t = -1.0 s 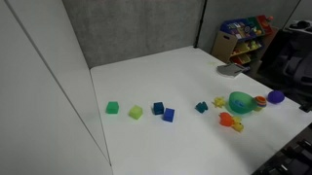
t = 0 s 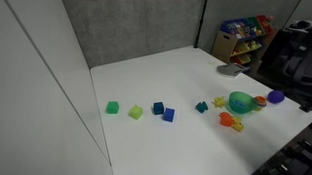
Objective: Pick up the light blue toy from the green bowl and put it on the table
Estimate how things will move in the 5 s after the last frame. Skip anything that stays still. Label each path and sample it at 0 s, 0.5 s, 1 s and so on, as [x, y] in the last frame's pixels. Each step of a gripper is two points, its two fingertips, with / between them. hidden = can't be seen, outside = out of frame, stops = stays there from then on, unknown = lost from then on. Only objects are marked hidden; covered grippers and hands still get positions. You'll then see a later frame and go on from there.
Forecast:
light blue toy: [239, 104] [239, 104] [239, 104] [239, 104] [239, 104] [239, 104] [239, 104] [239, 104] [239, 104] [237, 102] [234, 96]
gripper: outside/[299, 57] [291, 67]/[276, 70] [278, 81]/[264, 84] [267, 88]/[254, 91] [260, 95]/[248, 99] [255, 102]/[244, 105] [250, 104]/[239, 108] [247, 104]/[236, 108] [245, 106]/[238, 109] [242, 107]/[240, 108] [239, 101]/[238, 101]

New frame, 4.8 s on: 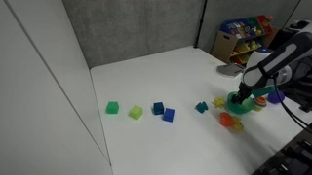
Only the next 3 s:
light blue toy: [235, 99] [231, 91] [223, 97] [215, 103] [213, 105] stops
gripper: [240, 104]/[238, 104] [237, 96]/[236, 96] [232, 92]/[229, 94] [244, 83]/[233, 87] [257, 71]/[244, 75] [279, 57]/[263, 62] [301, 52]/[285, 58]

